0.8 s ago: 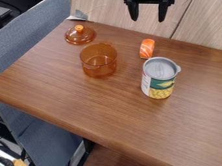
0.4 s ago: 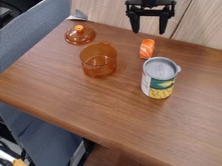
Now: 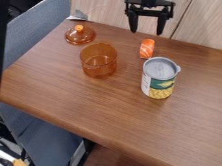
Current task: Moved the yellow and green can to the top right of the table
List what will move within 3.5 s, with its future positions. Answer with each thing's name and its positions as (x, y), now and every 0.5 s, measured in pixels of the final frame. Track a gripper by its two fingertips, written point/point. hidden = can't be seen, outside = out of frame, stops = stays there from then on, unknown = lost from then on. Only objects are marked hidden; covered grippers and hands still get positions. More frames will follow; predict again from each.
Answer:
yellow and green corn can: (159, 78) (159, 78) (159, 78) (160, 77) (162, 77) (171, 70) (177, 61) (183, 51)
black robot gripper: (134, 33)/(159, 35) (127, 31)/(156, 34) (124, 46)/(155, 50) (130, 80)/(157, 87) (141, 90)/(166, 100) (150, 84)/(176, 93) (157, 73)/(182, 81) (163, 63)/(189, 69)

